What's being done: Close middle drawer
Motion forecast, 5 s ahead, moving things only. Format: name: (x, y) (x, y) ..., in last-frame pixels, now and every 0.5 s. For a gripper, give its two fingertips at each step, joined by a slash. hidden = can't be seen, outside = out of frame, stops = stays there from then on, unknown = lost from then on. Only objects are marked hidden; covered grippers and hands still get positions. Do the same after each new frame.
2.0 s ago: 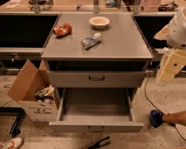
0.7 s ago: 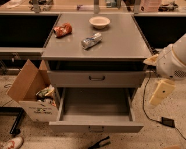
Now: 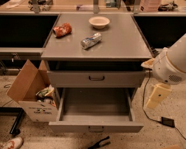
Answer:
robot gripper: (141, 65)/(147, 109) (137, 86)/(147, 128) (135, 101)/(148, 141) (132, 108)/(146, 146) (128, 118)/(142, 148) (125, 126)/(138, 148) (123, 136)/(130, 148) (123, 139)/(124, 142) (122, 139)/(124, 142) (122, 138)/(123, 140) (121, 135)/(122, 137)

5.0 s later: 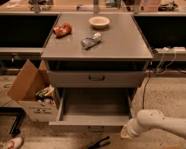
gray drawer with black handle: (96, 109) (96, 109) (96, 109) (96, 109) (96, 106) (96, 104) (96, 104) (96, 104) (96, 103) (96, 103) (96, 101)
robot gripper: (121, 135)/(122, 137) (119, 132)/(119, 135) (119, 132)/(119, 135) (119, 130)/(120, 139) (119, 123)/(122, 146) (118, 120)/(122, 145) (115, 122)/(117, 134) (114, 124)/(115, 127) (114, 124)/(115, 126) (114, 124)/(115, 126) (114, 119)/(117, 133)

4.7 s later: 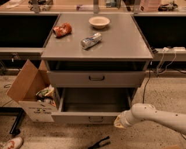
gray drawer with black handle: (96, 103) (96, 100) (96, 99) (96, 99) (96, 99) (96, 99) (96, 99) (96, 98) (96, 97) (96, 95) (96, 95)
robot gripper: (114, 124)/(115, 126) (114, 116)/(118, 136) (114, 114)/(118, 138) (113, 114)/(117, 135) (113, 115)/(115, 127) (112, 117)/(114, 120) (113, 116)/(114, 118) (114, 114)/(115, 117) (114, 111)/(117, 121) (114, 108)/(119, 127) (115, 107)/(119, 125)

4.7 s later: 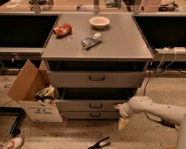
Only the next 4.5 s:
robot gripper: (114, 107)/(120, 129) (115, 107)/(118, 123) (115, 108)/(117, 116) (116, 107)/(117, 110) (117, 106)/(118, 108) (117, 106)/(118, 108) (118, 103)/(119, 114) (118, 100)/(121, 120) (121, 96)/(122, 120) (124, 93)/(123, 119)

